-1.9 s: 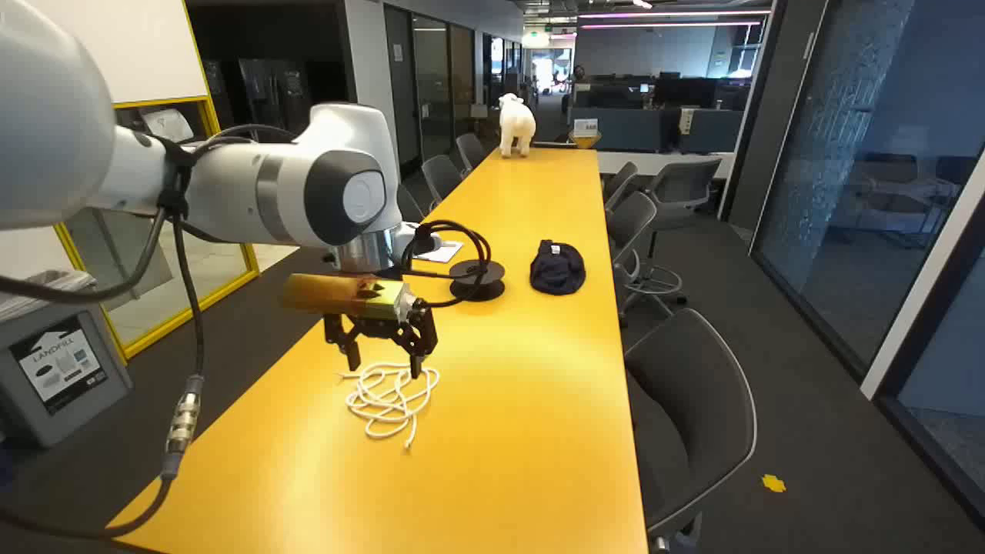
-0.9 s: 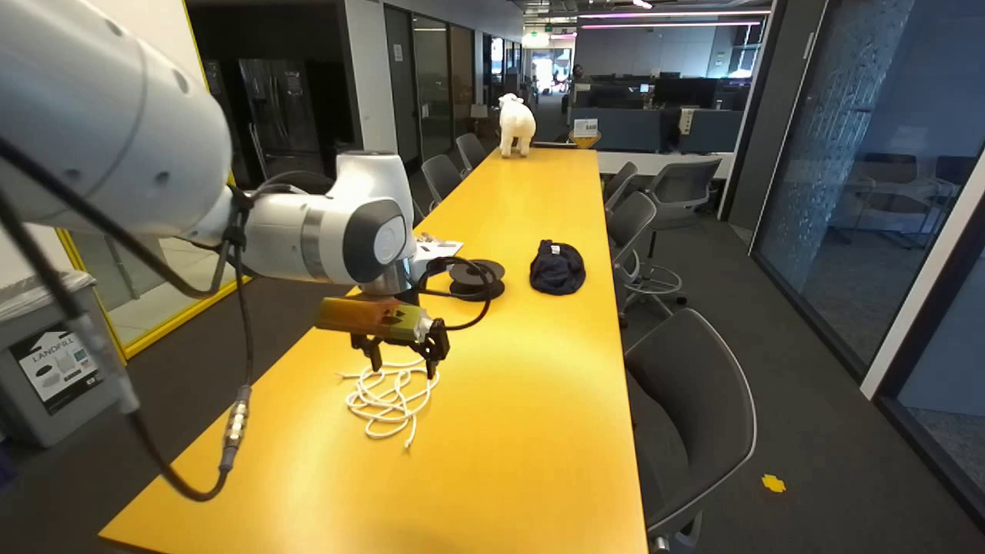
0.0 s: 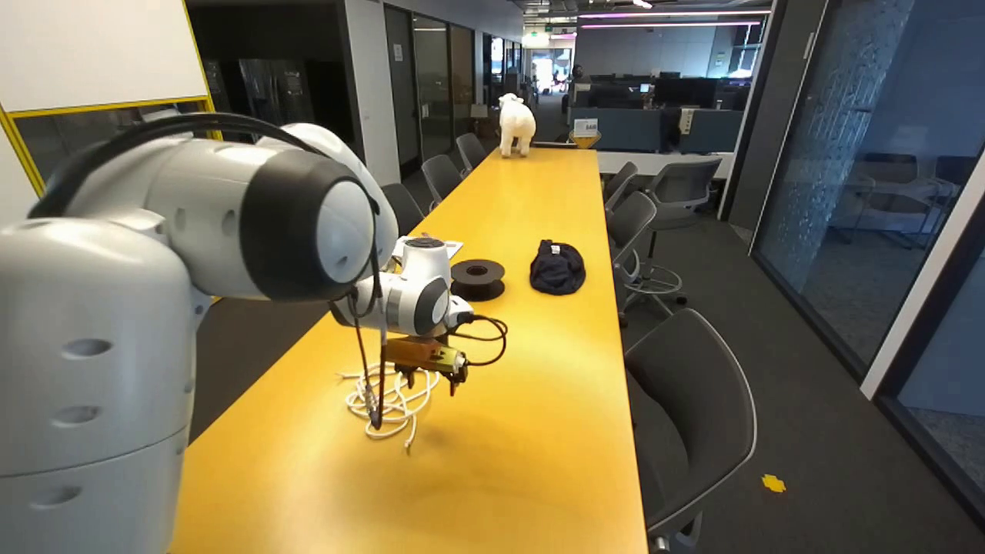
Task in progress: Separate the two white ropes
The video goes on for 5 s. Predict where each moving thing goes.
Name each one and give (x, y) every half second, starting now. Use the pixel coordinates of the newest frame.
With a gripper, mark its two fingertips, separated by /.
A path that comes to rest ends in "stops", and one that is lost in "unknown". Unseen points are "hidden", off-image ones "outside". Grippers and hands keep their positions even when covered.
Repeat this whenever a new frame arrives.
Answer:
white rope: (392, 399) (392, 399) (392, 399) (392, 399) (392, 399) (392, 399) (395, 399) (408, 393) (426, 384) (435, 359) (437, 339)
white rope: (388, 403) (388, 403) (388, 403) (388, 403) (388, 403) (388, 403) (389, 403) (399, 400) (416, 395) (436, 400) (437, 400)
gripper: (451, 392)/(413, 386) (448, 396)/(413, 389) (449, 400)/(414, 393) (450, 402)/(415, 395) (453, 404)/(418, 397) (452, 403)/(426, 398) (444, 399)/(438, 398) (448, 398)/(447, 398) (474, 346)/(473, 346) (480, 278)/(479, 278) (483, 245)/(482, 245)

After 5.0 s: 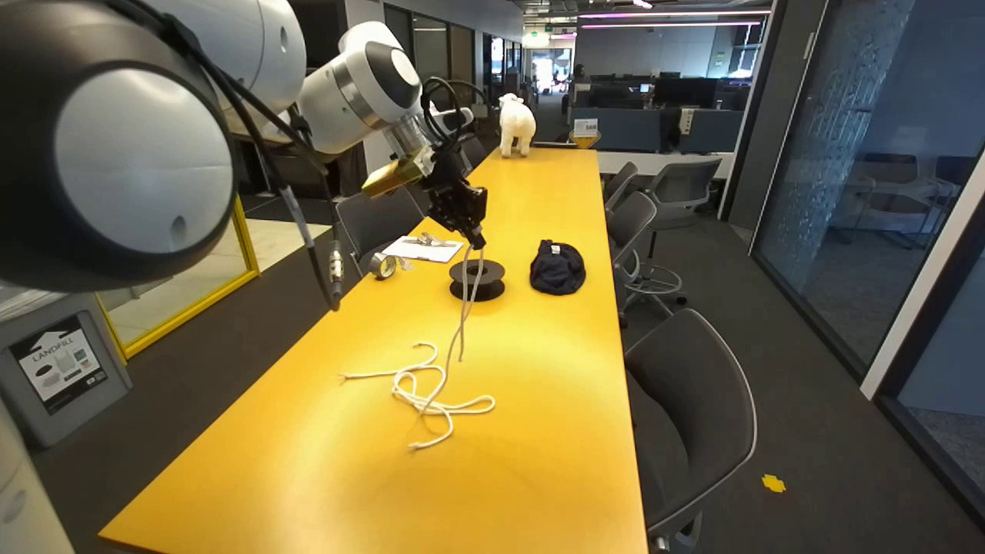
white rope: (437, 339) (449, 372) (439, 400) (439, 429) (448, 448) (463, 463) (479, 474) stops
gripper: (483, 245)/(482, 245) (497, 296)/(496, 296) (478, 343)/(476, 343) (479, 399)/(477, 399) (514, 447)/(512, 446) (560, 476)/(558, 475) (587, 503)/(569, 493) (594, 492)/(549, 470) (536, 451)/(491, 440) (493, 414)/(452, 410) (487, 402)/(449, 397)

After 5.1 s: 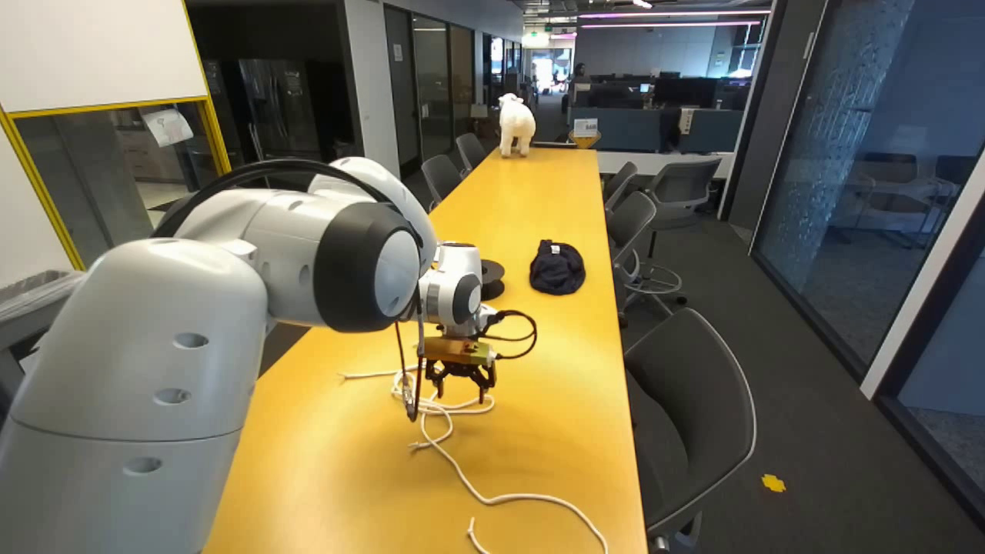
white rope: (437, 400) (437, 400) (437, 400) (437, 400) (437, 400) (437, 400) (437, 400) (439, 399) (442, 396) (444, 392) (450, 380)
gripper: (481, 400)/(443, 396) (445, 388)/(407, 391) (423, 373)/(387, 384) (414, 371)/(382, 387) (413, 376)/(382, 394) (421, 380)/(391, 400) (420, 383)/(395, 401) (413, 390)/(404, 396) (409, 391)/(407, 393) (413, 368)/(411, 369) (433, 333)/(431, 334)

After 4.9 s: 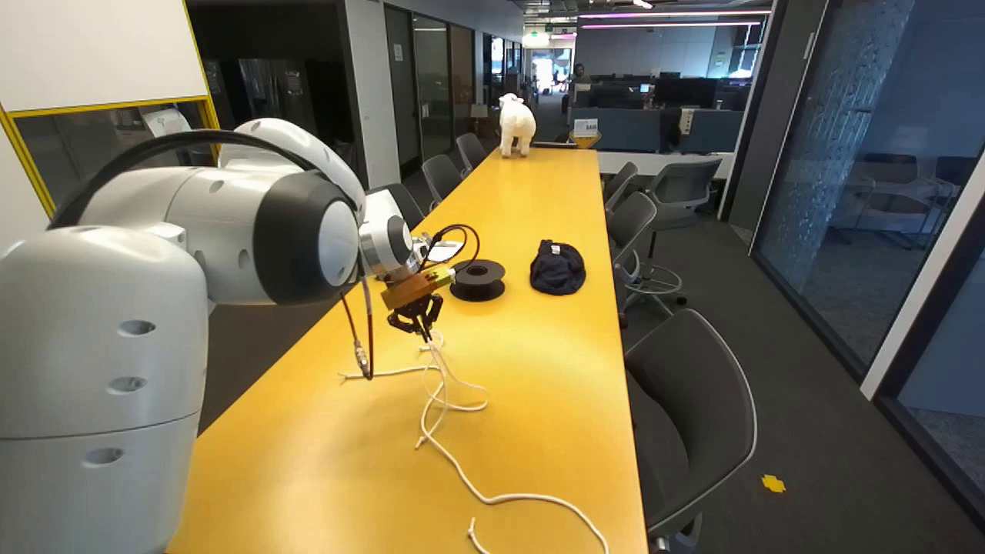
white rope: (448, 386) (466, 342) (483, 319) (508, 347) (528, 371) (517, 376) (509, 374) (523, 381) (539, 391) (552, 405) (552, 405)
gripper: (429, 339)/(427, 340) (458, 290)/(456, 291) (477, 265)/(475, 266) (503, 285)/(501, 285) (524, 311)/(522, 312) (510, 315)/(508, 316) (506, 318)/(504, 318) (537, 331)/(535, 331) (554, 346)/(552, 346) (566, 356)/(548, 358) (576, 360)/(538, 362)

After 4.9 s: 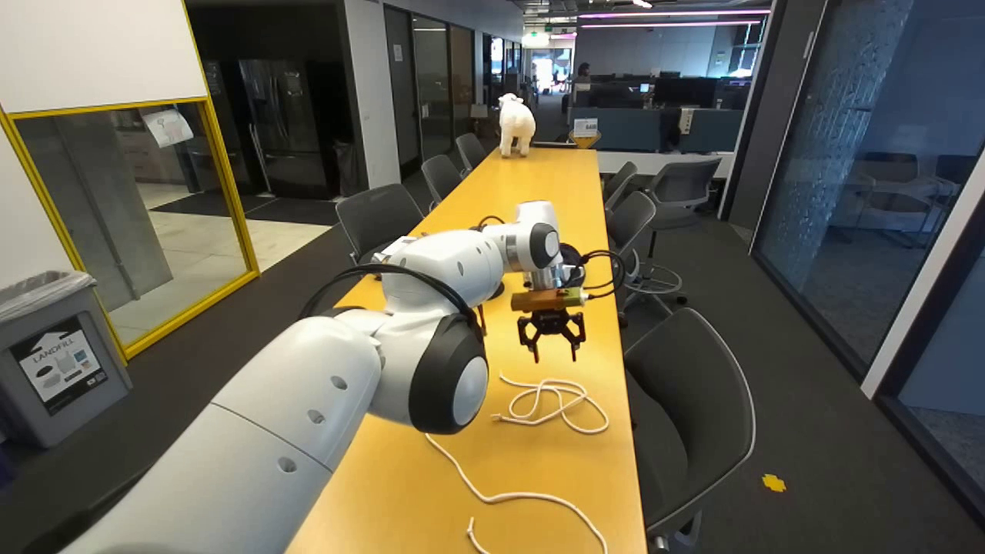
gripper: (574, 359)/(540, 362) (579, 362)/(542, 363) (596, 384)/(559, 377) (595, 402)/(560, 390) (594, 408)/(562, 392) (594, 412)/(564, 394) (594, 415)/(565, 397) (585, 415)/(571, 406) (575, 407)/(574, 406) (552, 383)/(550, 383) (520, 372)/(518, 371)

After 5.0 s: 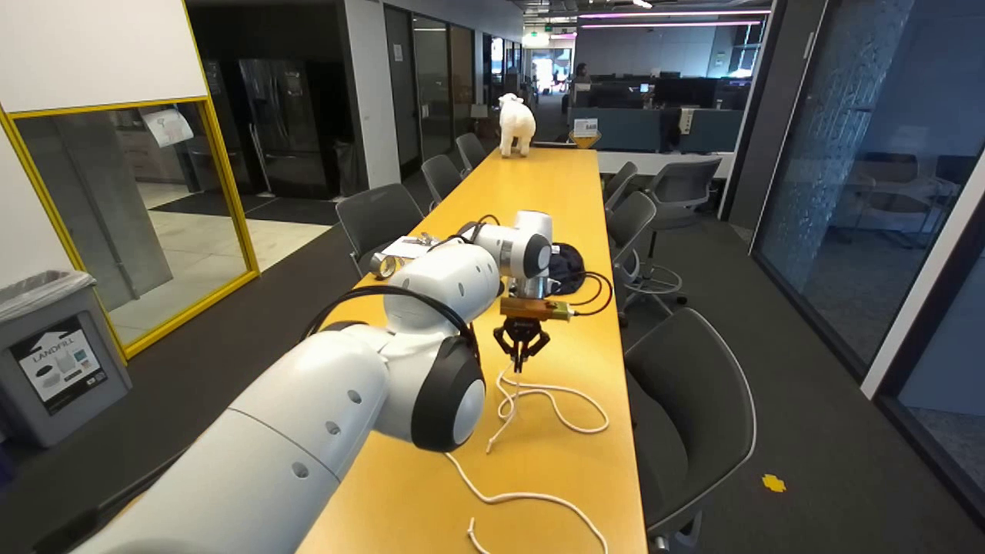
white rope: (543, 405) (546, 409) (552, 400) (558, 390) (560, 397) (563, 410) (565, 419) (569, 430) (572, 440) stops
gripper: (520, 372)/(518, 371) (529, 377)/(527, 378) (564, 358)/(562, 358) (577, 325)/(576, 326) (580, 340)/(578, 341) (591, 374)/(590, 375) (604, 400)/(602, 401) (611, 430)/(609, 431) (617, 456)/(615, 456) (616, 463)/(614, 463) (616, 473)/(614, 473)

